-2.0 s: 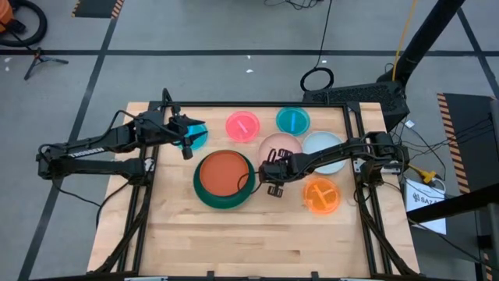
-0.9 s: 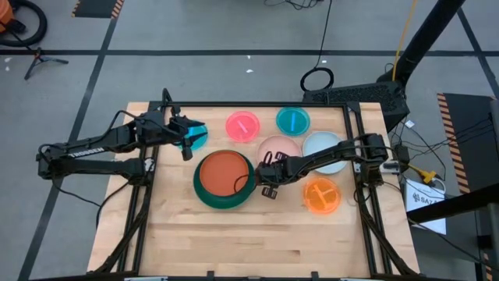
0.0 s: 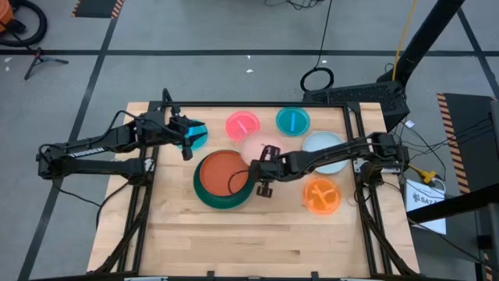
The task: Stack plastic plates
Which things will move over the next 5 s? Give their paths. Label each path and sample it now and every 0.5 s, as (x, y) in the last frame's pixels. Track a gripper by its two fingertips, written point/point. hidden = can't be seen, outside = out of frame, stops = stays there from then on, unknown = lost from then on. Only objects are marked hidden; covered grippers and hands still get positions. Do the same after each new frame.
pale pink plate: (263, 151) (239, 161) (224, 170) stops
pale blue plate: (324, 152) (324, 152) (324, 152) (325, 152) (326, 152) (327, 152) (327, 152) (327, 152) (327, 150) (323, 149) (304, 148)
robot's right gripper: (256, 171)/(256, 171) (233, 183)/(233, 183) (233, 186)/(232, 182) (235, 188)/(235, 182) (259, 168)/(262, 164) (291, 156)/(296, 153) (300, 155)/(304, 152) (302, 159)/(306, 157) (304, 158)/(305, 158) (305, 157)/(305, 157) (290, 160)/(290, 160)

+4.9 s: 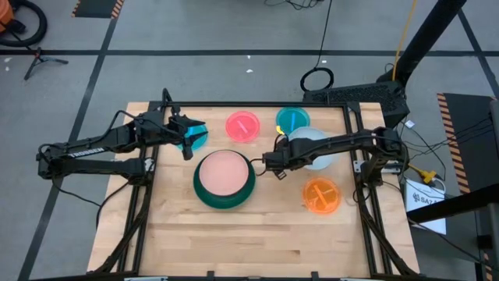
pale blue plate: (311, 148) (274, 147) (237, 155) (228, 165) (227, 169) stops
robot's left gripper: (206, 123)/(208, 132) (206, 123)/(208, 132) (206, 123)/(208, 132) (206, 123)/(208, 132) (206, 123)/(208, 132) (205, 128)/(208, 136) (206, 139)/(208, 147) (211, 144)/(214, 151) (209, 142)/(213, 148) (193, 123)/(199, 128) (182, 120)/(187, 124)
robot's right gripper: (293, 159)/(293, 159) (265, 166)/(265, 166) (243, 178)/(243, 178) (236, 187)/(236, 186) (236, 189)/(236, 189) (237, 191)/(236, 187) (243, 192)/(241, 184) (258, 180)/(257, 173) (265, 164)/(264, 157) (273, 156)/(273, 149) (275, 155)/(275, 148)

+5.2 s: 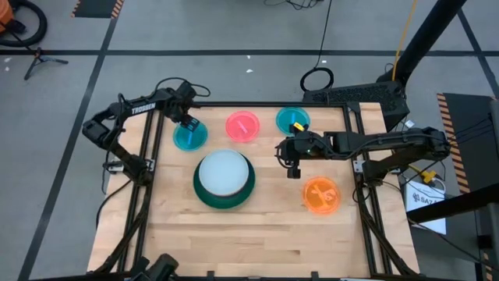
robot's left gripper: (180, 119)/(185, 123) (182, 121)/(187, 125) (191, 128)/(196, 132) (192, 132)/(197, 136) (197, 129)/(202, 133) (190, 122)/(194, 126) (184, 113)/(189, 116) stops

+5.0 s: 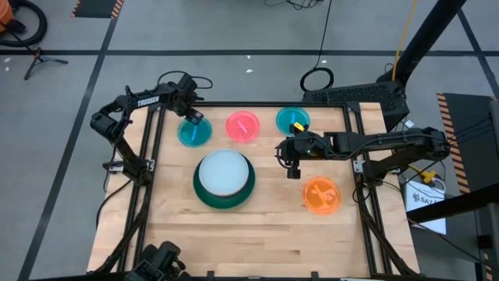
translucent teal plate: (194, 131) (194, 131) (194, 131) (195, 130) (197, 129) (197, 129) (197, 129) (197, 129) (198, 127) (201, 125) (202, 118)
robot's left gripper: (186, 114)/(191, 117) (186, 113)/(191, 117) (187, 118)/(191, 122) (187, 118)/(192, 122) (188, 119)/(191, 121) (188, 118)/(191, 121) (188, 118)/(191, 121) (188, 118)/(191, 121) (188, 118)/(191, 120) (191, 116)/(191, 116) (191, 107)/(191, 107)

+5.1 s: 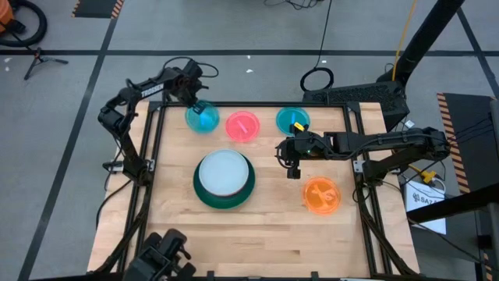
translucent teal plate: (202, 117) (204, 110) (213, 110) (229, 144) (229, 163) (227, 165) (226, 161) (223, 167) (221, 174) stops
robot's left gripper: (190, 105)/(191, 105) (194, 97)/(194, 97) (199, 92)/(199, 93) (219, 124)/(219, 125) (223, 151)/(223, 151) (217, 146)/(217, 146) (217, 145)/(217, 145) (215, 142)/(217, 147) (216, 142)/(218, 148) (211, 150)/(212, 156) (210, 134)/(212, 140)
robot's right gripper: (275, 155)/(275, 148) (275, 155)/(275, 148) (275, 156)/(276, 149) (275, 156)/(276, 149) (275, 156)/(276, 149) (275, 156)/(276, 149) (275, 156)/(276, 149) (275, 156)/(276, 149) (275, 156)/(276, 149) (270, 155)/(272, 149) (273, 137)/(277, 134)

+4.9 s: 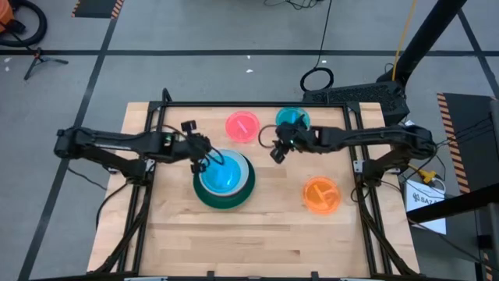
translucent teal plate: (292, 120) (292, 120) (292, 120) (292, 120) (292, 120) (293, 121) (290, 121) (262, 127) (237, 155) (225, 170) (226, 170)
robot's left gripper: (208, 141)/(209, 146) (204, 126)/(206, 132) stops
robot's right gripper: (272, 141)/(276, 137) (268, 129)/(272, 126) (278, 130)/(282, 127) (278, 127)/(282, 124) (277, 130)/(282, 127) (279, 130)/(280, 129) (279, 129)/(279, 129) (257, 142)/(257, 142) (235, 182)/(235, 182) (229, 187)/(229, 187) (230, 187)/(230, 182)

